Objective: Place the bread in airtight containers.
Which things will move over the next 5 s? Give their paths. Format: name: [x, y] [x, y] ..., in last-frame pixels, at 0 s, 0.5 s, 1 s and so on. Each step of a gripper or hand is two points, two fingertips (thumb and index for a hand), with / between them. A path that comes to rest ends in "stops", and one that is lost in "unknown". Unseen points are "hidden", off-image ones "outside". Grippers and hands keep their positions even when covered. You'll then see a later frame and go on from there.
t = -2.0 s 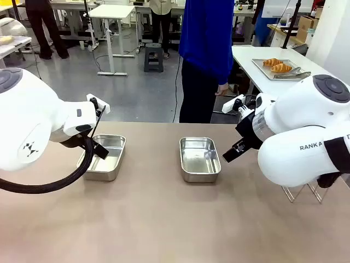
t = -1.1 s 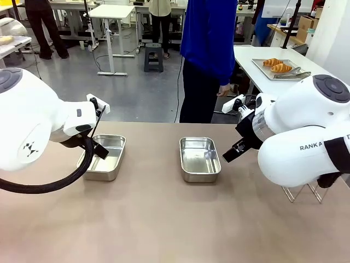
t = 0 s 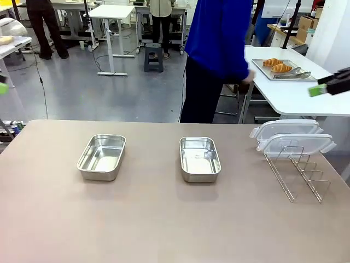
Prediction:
perforated metal tray: [283, 70] [283, 70] [283, 70] [283, 70] [283, 70] [281, 67] [261, 61] [236, 60] [204, 62] [168, 69] [141, 77]
golden croissant: [282, 68] [282, 68] [282, 68] [282, 68] [282, 68] hidden [262, 57] [232, 55] [199, 59] [164, 65] [137, 72]
golden croissant: [272, 62] [272, 62] [272, 62] [272, 62] hidden hidden [259, 52] [244, 53] [219, 59] [189, 66] [167, 73]
metal tongs: [293, 74] [293, 74] [293, 74] [293, 74] [293, 74] [291, 71] [270, 65] [225, 61] [180, 60] [138, 64] [107, 73]
hand on the left: [253, 77]/[249, 83] [240, 90]/[235, 94] [238, 91]/[234, 95] [254, 72]/[250, 78] [294, 77]/[293, 83] [292, 74]/[290, 82] [264, 68]/[260, 75] [213, 61]/[212, 68] [167, 57]/[166, 63] [127, 60]/[122, 66] [94, 67]/[89, 75]
hand on the right: outside outside outside outside outside outside [254, 47]/[258, 48] [251, 49]/[255, 51] [232, 56]/[237, 60] [206, 62]/[212, 69] [192, 65]/[195, 77]
robot's left gripper: [7, 93]/[7, 83] outside outside stops
robot's right gripper: [318, 83]/[310, 91] [339, 93]/[339, 101] stops

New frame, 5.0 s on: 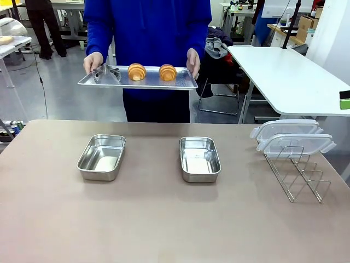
perforated metal tray: [141, 77] [134, 86] [143, 86] [152, 85] [156, 82] stops
golden croissant: [137, 72] [131, 81] [140, 81] [149, 79] [152, 78] stops
golden croissant: [167, 73] [163, 81] [171, 81] [179, 80] stops
metal tongs: [107, 73] [99, 82] [109, 82] [119, 80] [123, 78] stops
hand on the left: [94, 67]/[89, 75] [88, 77]/[83, 83] [97, 77]/[92, 83] [107, 75]/[102, 81] [111, 74]/[106, 80] [111, 73]/[106, 78] stops
hand on the right: [192, 65]/[195, 77] [188, 72]/[191, 85] [193, 75]/[200, 85] [201, 77]/[207, 85] [204, 76]/[208, 83] [203, 77]/[206, 83] [203, 78]/[207, 83] stops
robot's left gripper: outside outside outside [21, 95]/[17, 86] [63, 97]/[43, 93] [69, 104]/[47, 103] [84, 116]/[60, 113] [92, 141]/[66, 138] [96, 153]/[71, 152] [96, 158]/[71, 157] [94, 158]/[76, 157]
robot's right gripper: [340, 96]/[340, 103] [340, 96]/[340, 103] [340, 96]/[340, 103] [313, 82]/[308, 86] [263, 103]/[244, 105] [263, 109]/[242, 109] [246, 120]/[223, 121] [234, 138]/[211, 138] [230, 151]/[207, 151] [226, 160]/[203, 160] [220, 162]/[208, 162]

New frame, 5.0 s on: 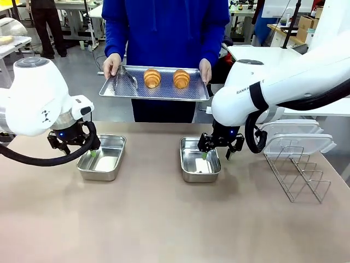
stainless steel container: [102, 157] [102, 157] [97, 157] [99, 157] [97, 138] [90, 125] stops
stainless steel container: [200, 159] [200, 159] [201, 160] [203, 159] [213, 146] [220, 127] stops
golden croissant: [152, 78] [152, 78] [151, 78] [149, 78] [150, 77] [150, 76] [150, 74] [150, 77] [148, 82] [125, 68] [99, 120]
metal tongs: [124, 78] [124, 78] [122, 78] [121, 77] [121, 76] [122, 75] [122, 71] [125, 66] [142, 65] [122, 56] [102, 88]
hand on the left: [114, 74]/[108, 79] [114, 75]/[108, 80] [113, 75]/[106, 80] [112, 74]/[105, 79] [113, 73]/[105, 78] [113, 72]/[105, 77] [126, 64]/[111, 73] [129, 61]/[116, 68] [144, 58]/[133, 64] [127, 50]/[116, 56] [109, 75]/[95, 78]
robot's left gripper: [94, 158]/[76, 157] [88, 158]/[78, 157] [87, 159]/[84, 158] [87, 159]/[86, 159] [86, 143]/[84, 143] [78, 129]/[77, 129] stops
robot's right gripper: [220, 162]/[208, 162] [217, 161]/[210, 160] [215, 161]/[213, 161] [216, 160]/[215, 160] [227, 146]/[226, 146] [236, 127]/[235, 127] stops

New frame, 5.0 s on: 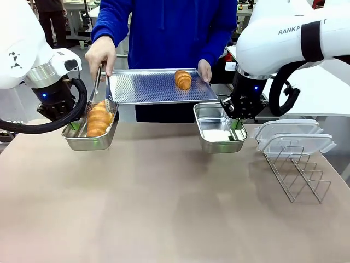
stainless steel container: [91, 125] [91, 128] [90, 131] [93, 143] [102, 158] [105, 162] stops
perforated metal tray: [158, 87] [155, 86] [152, 84] [143, 82] [132, 82] [137, 80] [147, 81] [149, 80] [144, 82] [141, 84] [147, 83]
golden croissant: [99, 120] [99, 124] [99, 129] [101, 142] [109, 158] [112, 163] stops
golden croissant: [183, 80] [180, 79] [178, 79] [169, 77] [159, 77] [163, 75] [172, 74] [174, 75] [170, 76] [166, 75] [168, 66]
metal tongs: [102, 88] [107, 84] [113, 80] [108, 77] [97, 75] [103, 76] [115, 77] [126, 64] [144, 63] [159, 64] [159, 56]
hand on the left: [109, 75]/[95, 78] [112, 71]/[95, 74] [115, 67]/[96, 70] [103, 67]/[92, 73] [88, 67]/[81, 75] [94, 69]/[86, 78] [123, 71]/[105, 74] [133, 63]/[118, 67] [146, 59]/[134, 64] [158, 55]/[148, 62] [155, 47]/[147, 57]
hand on the right: [206, 80]/[209, 82] [203, 80]/[207, 82] [201, 80]/[205, 83] [192, 79]/[197, 82] [183, 79]/[186, 82] [187, 75]/[190, 78] [196, 74]/[199, 77] [197, 76]/[200, 78] [192, 76]/[196, 78] [189, 76]/[193, 78] [194, 75]/[198, 77]
robot's left gripper: [79, 129]/[77, 129] [79, 129]/[77, 129] [79, 129]/[77, 129] [81, 148]/[79, 148] [92, 163]/[90, 163] [93, 166]/[92, 166] [98, 161]/[85, 161] [81, 126]/[60, 124] [6, 119]/[5, 106] [28, 117]/[27, 104] [26, 117]/[24, 104]

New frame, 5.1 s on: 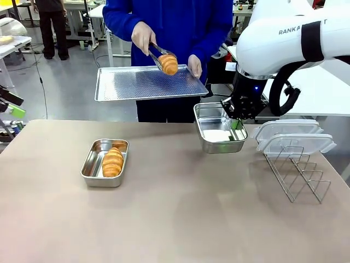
stainless steel container: [220, 128] [220, 128] [220, 128] [219, 133] [219, 138] [218, 143] [215, 150] [212, 155] stops
perforated metal tray: [148, 83] [158, 82] [164, 83] [156, 82] [149, 81] [141, 81] [143, 77] [151, 71] [187, 57] [222, 42] [251, 39]
golden croissant: [168, 65] [204, 102] [215, 129] [214, 134] [213, 139] [212, 144] [209, 151] [206, 156] stops
metal tongs: [159, 54] [190, 84] [205, 106] [172, 96] [140, 86] [108, 76] [109, 71] [109, 67] hidden hidden hidden
hand on the left: [154, 45]/[147, 55] [183, 65]/[175, 78] [198, 83]/[190, 98] [164, 78]/[156, 91] [130, 73]/[122, 84] [96, 68]/[89, 77] [96, 65]/[89, 74] [107, 61]/[101, 70] [165, 56]/[160, 64] [223, 51]/[219, 58] [263, 51]/[261, 58]
hand on the right: [195, 75]/[199, 77] [202, 73]/[206, 75] [207, 73]/[211, 75] [201, 74]/[205, 76] [195, 75]/[199, 78] [189, 77]/[194, 79] [191, 72]/[195, 75] [195, 65]/[199, 68] [211, 50]/[212, 53] [228, 34]/[226, 38] [243, 29]/[241, 32]
robot's right gripper: [235, 128]/[234, 128] [235, 128]/[234, 128] [235, 128]/[234, 128] [235, 128]/[234, 128] [236, 131]/[235, 131] [232, 147]/[231, 147] [227, 157]/[226, 157] [230, 157]/[222, 157] [237, 151]/[218, 150] [249, 117]/[226, 119] [270, 99]/[257, 113]

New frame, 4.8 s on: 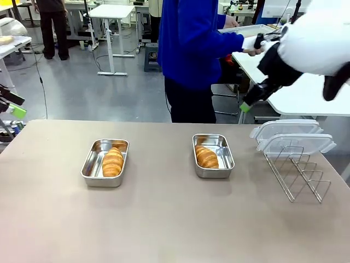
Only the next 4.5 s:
perforated metal tray: [243, 34] [263, 45] [283, 57] [285, 66] [284, 69] stops
metal tongs: hidden hidden [296, 63] [295, 69] [293, 73] stops
hand on the left: [258, 48]/[254, 54] [271, 56]/[271, 62] [285, 64]/[287, 71] [288, 72]/[290, 78] [288, 76]/[290, 81] [284, 72]/[285, 78] [227, 93]/[223, 97] [212, 92]/[208, 96] [218, 90]/[214, 94] [217, 95]/[213, 99]
hand on the right: [237, 25]/[234, 28] [251, 35]/[250, 38] [265, 46]/[267, 48] outside outside [264, 53]/[265, 55] outside outside outside outside
robot's right gripper: [261, 100]/[242, 110] [287, 102]/[282, 118] [290, 105]/[288, 119] [291, 105]/[288, 120] [294, 105]/[291, 122] [307, 111]/[311, 134] [312, 122]/[318, 144] [308, 127]/[317, 148] [301, 131]/[305, 141] [299, 134]/[303, 142]

